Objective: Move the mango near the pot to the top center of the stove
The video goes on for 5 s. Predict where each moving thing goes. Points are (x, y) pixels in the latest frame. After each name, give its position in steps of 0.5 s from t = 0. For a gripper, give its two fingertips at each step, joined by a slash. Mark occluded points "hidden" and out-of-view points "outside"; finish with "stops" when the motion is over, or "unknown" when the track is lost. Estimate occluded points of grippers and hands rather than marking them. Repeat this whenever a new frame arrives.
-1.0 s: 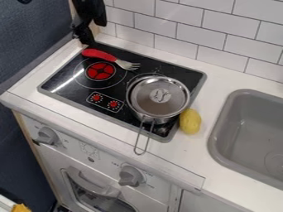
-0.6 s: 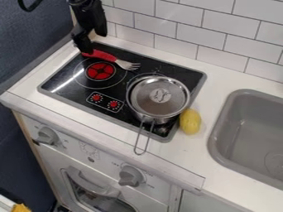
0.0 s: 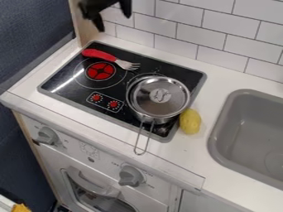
yellow mango: (190, 121) (190, 121) (190, 121) (190, 121) (191, 121) (193, 121) (196, 120) (201, 117) (222, 103) (207, 59) (198, 42)
steel pot with lid: (157, 100) (157, 100) (157, 100) (157, 100) (157, 100) (156, 100) (150, 97) stops
black robot gripper: (102, 31)/(128, 17) (133, 50)/(164, 41) (163, 69)/(201, 64) (187, 89)/(229, 88) (184, 111)/(224, 112) (182, 128)/(218, 131) (180, 127)/(209, 128) (185, 124)/(214, 126) (204, 110)/(237, 110) (192, 71)/(217, 59) (187, 56)/(203, 39)

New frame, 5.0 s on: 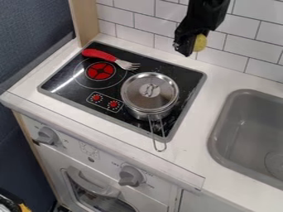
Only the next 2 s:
yellow mango: (198, 42) (182, 45) (152, 54) (154, 62) (156, 65)
black robot gripper: (187, 56)/(203, 39) (174, 57)/(187, 41) (144, 66)/(156, 50) (145, 73)/(158, 57) (147, 75)/(161, 59)

